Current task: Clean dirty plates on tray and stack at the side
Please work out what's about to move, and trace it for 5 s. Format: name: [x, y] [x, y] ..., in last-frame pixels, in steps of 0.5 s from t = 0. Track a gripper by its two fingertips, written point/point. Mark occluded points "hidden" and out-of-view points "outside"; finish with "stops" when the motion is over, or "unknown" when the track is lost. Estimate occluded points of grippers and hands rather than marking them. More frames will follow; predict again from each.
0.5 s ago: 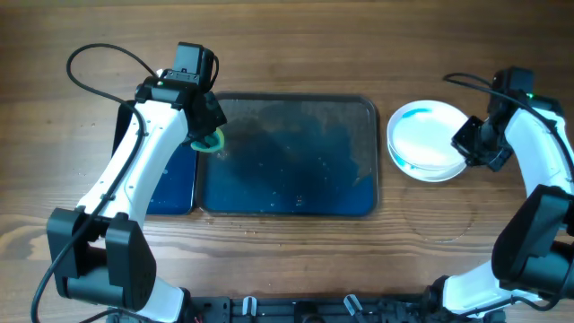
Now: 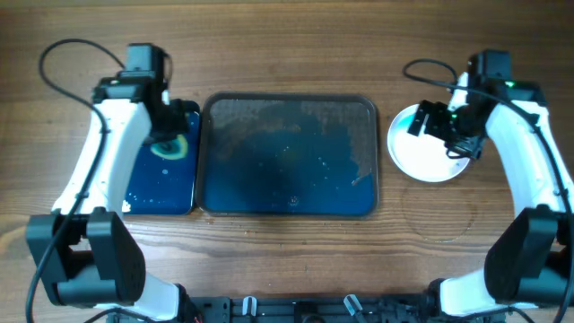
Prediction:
robot's left gripper: [170, 132]/[170, 132] [130, 151]/[173, 142] [116, 131]/[161, 110] [116, 131]/[161, 110] [118, 131]/[162, 110] [118, 131]/[162, 110] [109, 114]/[154, 93] [149, 153]/[195, 152] [155, 170]/[202, 174] stops
robot's right gripper: [409, 131]/[449, 147] [390, 134]/[432, 144] [454, 117]/[516, 120] [458, 133]/[522, 134] [403, 166]/[451, 156] [398, 170]/[445, 161] stops

